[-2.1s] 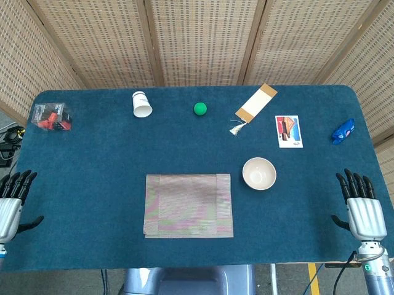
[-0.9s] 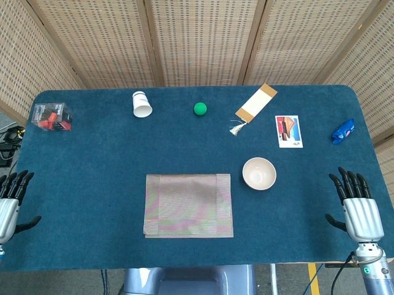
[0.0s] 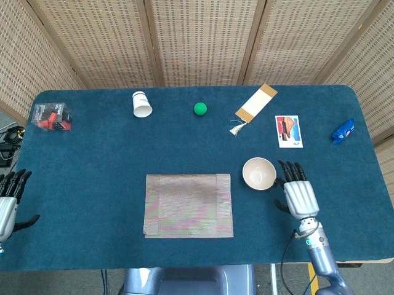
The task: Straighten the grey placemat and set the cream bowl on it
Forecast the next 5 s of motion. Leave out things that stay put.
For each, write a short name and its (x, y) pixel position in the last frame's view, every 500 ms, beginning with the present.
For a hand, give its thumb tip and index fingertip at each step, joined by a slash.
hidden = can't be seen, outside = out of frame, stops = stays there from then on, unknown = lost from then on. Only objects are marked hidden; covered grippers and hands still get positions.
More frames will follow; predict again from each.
cream bowl: (259, 173) (259, 173) (259, 173) (259, 174) (265, 173) (289, 167) (314, 172) (315, 176) (318, 179) stops
left robot hand: (39, 216)/(31, 172) (40, 216)/(32, 172) (41, 216)/(33, 173) (41, 216)/(34, 173) (41, 216)/(34, 173) (42, 216)/(36, 173) (44, 217)/(38, 174) (43, 217)/(37, 173) (42, 216)/(36, 173) (43, 216)/(36, 173) (58, 216)/(54, 184)
right robot hand: (275, 200)/(275, 186) (266, 199)/(264, 186) (261, 198)/(259, 184) (259, 195)/(258, 184) (265, 192)/(265, 187) (289, 188)/(289, 182) (313, 191)/(314, 186) (316, 195)/(316, 189) (318, 203)/(320, 178) (325, 207)/(329, 169) (331, 212)/(338, 172)

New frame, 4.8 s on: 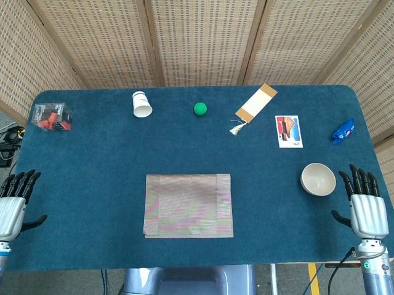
left robot hand: (46, 216)/(40, 173) (76, 216)/(76, 200) (115, 222)/(120, 211) (135, 231)/(141, 224) (138, 237)/(143, 231) (142, 236)/(146, 231) (145, 235)/(148, 231) (145, 234)/(148, 230) (143, 226)/(145, 222) (143, 205)/(146, 201) (150, 170)/(153, 167)
right robot hand: (332, 211)/(340, 172) (328, 212)/(336, 173) (330, 211)/(341, 171) (332, 211)/(343, 170) (331, 211)/(343, 171) (331, 211)/(343, 170) (331, 211)/(343, 170) (331, 212)/(344, 170) (332, 212)/(345, 170) (334, 211)/(349, 169) (343, 208)/(360, 167)

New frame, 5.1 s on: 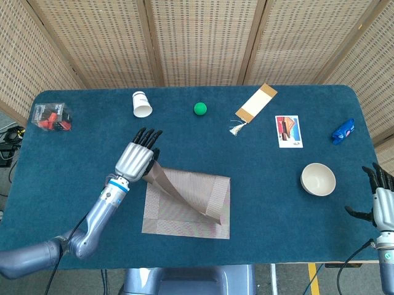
grey woven placemat: (187, 202) (187, 190) (189, 183) (189, 180) stops
left robot hand: (153, 163)/(155, 160) (156, 133)/(159, 131) (158, 127)/(161, 124) (155, 124)/(162, 103) (152, 139)/(162, 109) (142, 172)/(153, 140) (110, 203)/(118, 170) (77, 220)/(78, 184) (66, 222)/(63, 184) (61, 221)/(58, 184) (58, 223)/(55, 185)
right robot hand: (345, 207)/(363, 167) (348, 205)/(368, 166) (348, 205)/(367, 167) (348, 206)/(366, 167) (349, 206)/(366, 168) (347, 207)/(364, 169) (342, 209)/(356, 170) (326, 211)/(332, 172) (281, 222)/(274, 193) (256, 228)/(247, 202) (249, 233)/(238, 205)

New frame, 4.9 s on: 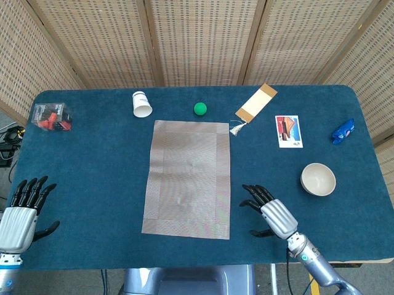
grey woven placemat: (188, 179) (188, 179) (188, 179) (188, 179) (188, 179) (188, 179) (188, 179) (190, 179) (197, 180) (216, 183) (233, 178)
left robot hand: (59, 222)/(56, 185) (55, 225)/(52, 187) (52, 225)/(48, 188) (51, 225)/(46, 187) (51, 225)/(47, 187) (51, 225)/(46, 187) (51, 224)/(46, 187) (51, 224)/(46, 186) (51, 223)/(46, 186) (53, 224)/(49, 187) (55, 224)/(51, 187)
right robot hand: (251, 232)/(240, 205) (240, 236)/(228, 203) (236, 239)/(224, 204) (232, 240)/(222, 204) (227, 236)/(218, 203) (224, 229)/(219, 211) (224, 229)/(224, 218) (228, 226)/(228, 220) (239, 223)/(239, 217) (271, 211)/(271, 205) (292, 196)/(293, 190)

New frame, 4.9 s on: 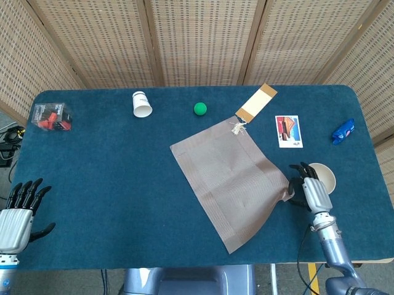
grey woven placemat: (230, 180) (244, 172) (250, 172) (255, 173) stops
left robot hand: (55, 224)/(50, 187) (55, 224)/(52, 187) (56, 223)/(52, 186) (60, 217)/(57, 180) (80, 193)/(83, 155) (122, 173)/(134, 141) (160, 166)/(175, 140) (184, 159)/(196, 140) (197, 154)/(208, 141) (200, 153)/(210, 142) (201, 153)/(210, 143)
right robot hand: (289, 200)/(290, 194) (304, 181)/(306, 175) (313, 182)/(322, 157) (325, 186)/(341, 145) (348, 198)/(371, 155) (356, 196)/(383, 154) (362, 194)/(391, 152) (367, 192)/(393, 150) (370, 190)/(393, 149) stops

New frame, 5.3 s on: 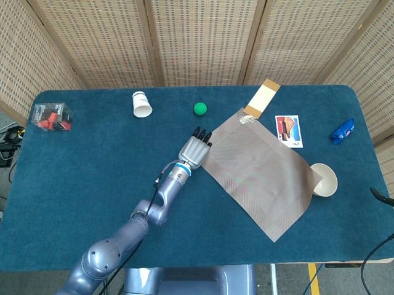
grey woven placemat: (255, 173) (257, 172) (257, 172) (256, 172) (253, 171) (244, 173) (232, 176) (220, 182) (209, 190) (203, 199) (199, 206)
left robot hand: (202, 154)/(211, 145) (202, 154)/(208, 147) (203, 154)/(206, 150) (202, 154)/(206, 151) (198, 152)/(202, 148) (184, 152)/(188, 148) (172, 164)/(176, 160) (160, 182)/(164, 178) (152, 204)/(157, 201) (153, 228)/(158, 224) (155, 245)/(160, 242)
right robot hand: (371, 188)/(393, 147) (370, 189)/(393, 147) (370, 188)/(393, 147) (368, 188)/(393, 147) (366, 189)/(393, 147) (364, 190)/(393, 148) (361, 191)/(393, 148) (359, 191)/(392, 149) (357, 192)/(390, 150) (355, 193)/(387, 151) (354, 194)/(386, 151)

